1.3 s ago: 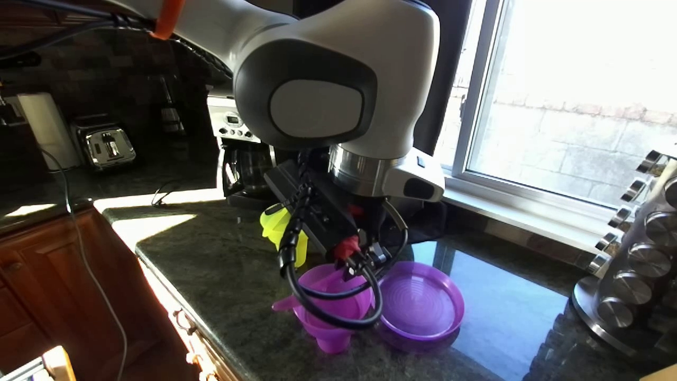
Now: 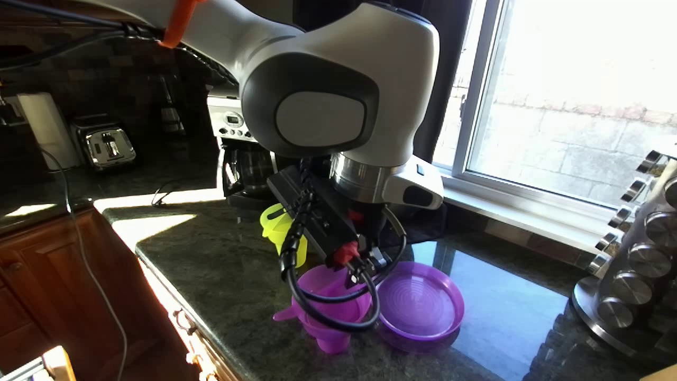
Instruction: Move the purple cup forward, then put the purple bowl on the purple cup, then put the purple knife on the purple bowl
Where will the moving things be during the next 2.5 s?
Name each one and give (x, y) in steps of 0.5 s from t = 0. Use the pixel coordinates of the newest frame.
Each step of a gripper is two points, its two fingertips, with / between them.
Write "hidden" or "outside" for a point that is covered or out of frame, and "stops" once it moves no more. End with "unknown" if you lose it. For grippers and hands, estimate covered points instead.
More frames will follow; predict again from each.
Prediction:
gripper: (351, 286)/(339, 271) (361, 293)/(333, 257) (375, 290)/(341, 252) (377, 287)/(342, 246) (377, 281)/(340, 240) (378, 281)/(340, 239)

